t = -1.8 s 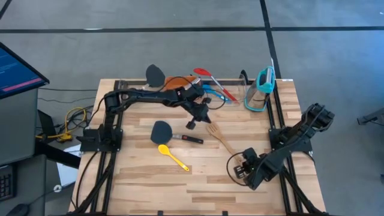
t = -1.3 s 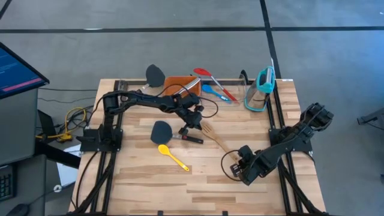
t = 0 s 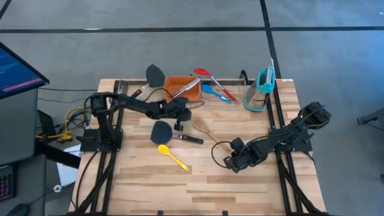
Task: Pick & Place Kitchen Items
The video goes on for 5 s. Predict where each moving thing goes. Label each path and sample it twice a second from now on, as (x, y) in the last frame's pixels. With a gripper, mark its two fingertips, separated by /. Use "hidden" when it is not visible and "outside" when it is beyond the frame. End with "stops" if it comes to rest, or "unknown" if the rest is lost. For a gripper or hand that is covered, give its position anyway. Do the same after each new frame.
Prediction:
robot's left gripper: (191, 114)/(190, 115) (191, 113)/(191, 113) (191, 116)/(191, 116) (188, 120)/(188, 120) (188, 121)/(189, 122) (187, 121)/(190, 122) (188, 120)/(190, 121) (186, 121)/(188, 122) (188, 122)/(189, 123) (190, 126)/(191, 127) (193, 125)/(193, 125)

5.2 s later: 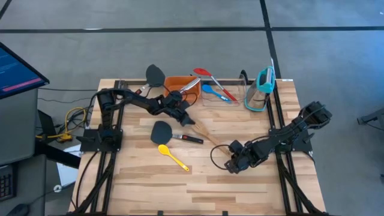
wooden slotted spoon: (211, 136) (211, 137) (211, 137) (211, 137) (211, 137) (210, 138) (211, 135) (213, 121) (212, 90) (213, 84) (215, 85)
robot's left gripper: (194, 125)/(194, 125) (195, 124)/(195, 124) (195, 124)/(195, 124) (195, 124)/(195, 124) (195, 124)/(195, 124) (195, 122)/(195, 122) (193, 105)/(193, 106) (176, 110)/(176, 110) (169, 117)/(169, 117) stops
robot's right gripper: (232, 157)/(232, 157) (222, 153)/(223, 153) (215, 144)/(220, 138) (213, 145)/(216, 140) (213, 143)/(215, 141) (213, 143)/(215, 141) (214, 142)/(215, 140) (217, 128)/(218, 126) (216, 97)/(218, 95) (216, 82)/(217, 80) (217, 85)/(218, 83)

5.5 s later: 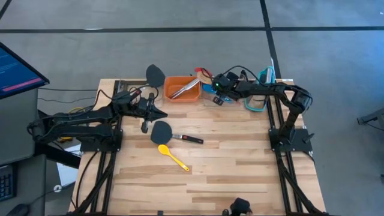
robot's left gripper: (168, 115)/(168, 116) (168, 115)/(168, 116) (168, 115)/(168, 115) (168, 116)/(168, 116) (168, 117)/(168, 117) (177, 124)/(177, 124) (188, 132)/(188, 132) (179, 136)/(179, 136) (181, 134)/(180, 137) stops
robot's right gripper: (219, 89)/(222, 85) (217, 90)/(220, 83) (212, 114)/(212, 113) (202, 119)/(202, 118) (207, 120)/(207, 120) (216, 123)/(216, 123) (222, 124)/(222, 124) (229, 124)/(229, 124) stops

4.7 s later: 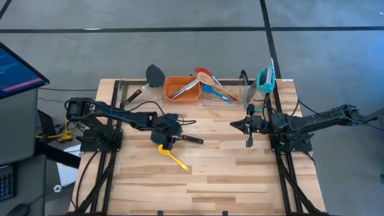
black spatula: (174, 135) (174, 135) (174, 135) (174, 135) (174, 135) (174, 136) (175, 135) (174, 129) (160, 103) (146, 78) (143, 76)
robot's left gripper: (182, 133)/(181, 140) (183, 133)/(182, 140) (184, 131)/(182, 141) (183, 134)/(182, 143) (184, 136)/(183, 143) (184, 137)/(184, 141) (184, 137)/(184, 141) (186, 132)/(186, 135) (176, 96)/(177, 100) (153, 71)/(156, 73) (147, 74)/(150, 76)

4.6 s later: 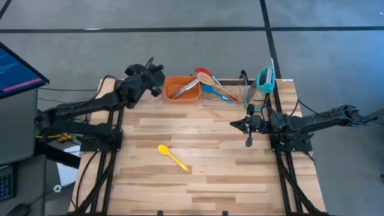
black spatula: (143, 73) (143, 76) (144, 78) (145, 77) (146, 77) (146, 77) stops
robot's left gripper: (151, 69)/(154, 72) (147, 76)/(150, 78) (141, 74)/(144, 76) (139, 79)/(141, 80) (141, 79)/(143, 81) (143, 78)/(146, 81) (144, 78)/(150, 83) (149, 77)/(155, 83) (150, 78)/(156, 84) stops

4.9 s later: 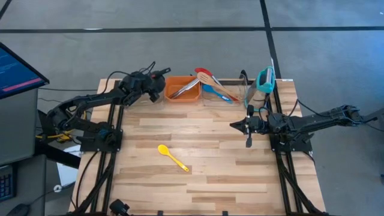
robot's left gripper: (151, 80)/(157, 86) (145, 75)/(153, 82) (146, 75)/(157, 85) (156, 89)/(163, 100) (166, 108)/(166, 122) (178, 128)/(176, 140) (166, 144)/(164, 153) (161, 147)/(159, 153) (161, 148)/(160, 152) (161, 147)/(160, 152) (163, 144)/(162, 149)
robot's right gripper: (230, 125)/(230, 125) (230, 125)/(230, 125) (230, 125)/(230, 125) (230, 125)/(230, 125) (230, 125)/(230, 125) (230, 125)/(230, 125) (230, 124)/(230, 124) (224, 125)/(224, 125) (203, 140)/(203, 140) (185, 154)/(185, 154) (182, 162)/(182, 162)

